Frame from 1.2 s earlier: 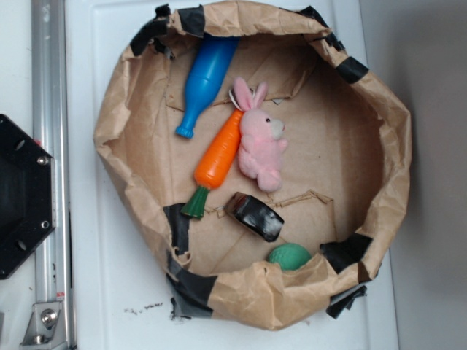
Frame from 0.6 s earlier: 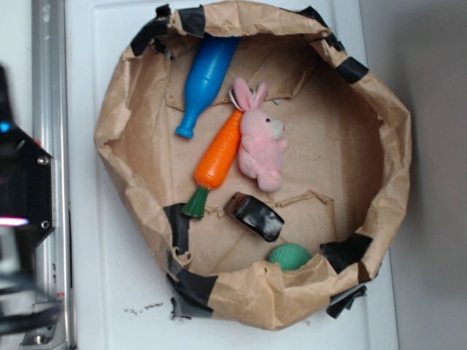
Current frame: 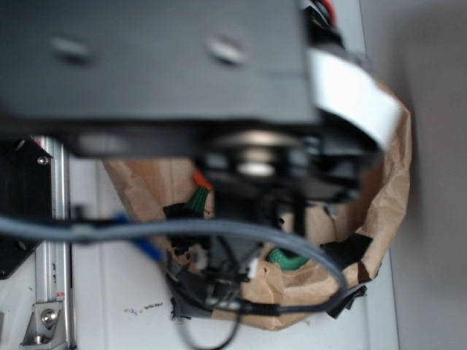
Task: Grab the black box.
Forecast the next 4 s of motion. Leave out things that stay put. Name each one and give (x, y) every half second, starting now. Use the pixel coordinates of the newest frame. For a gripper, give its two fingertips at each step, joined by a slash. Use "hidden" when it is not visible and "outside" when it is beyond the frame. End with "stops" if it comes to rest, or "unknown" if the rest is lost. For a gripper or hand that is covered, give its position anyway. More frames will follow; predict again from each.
black box: hidden (255, 217) (255, 217) (255, 217) (255, 217) hidden hidden (247, 171) (231, 101)
pink plush bunny: hidden hidden (260, 139) (260, 139) (260, 139) (258, 139) (255, 141) hidden (251, 142)
black robot gripper: (186, 124)/(310, 135) (231, 123)/(318, 158) (220, 116)/(305, 144) (213, 165)/(291, 188) (215, 188)/(288, 212) (222, 198)/(288, 225) (228, 206)/(287, 233) (228, 188)/(281, 211) (209, 93)/(262, 109)

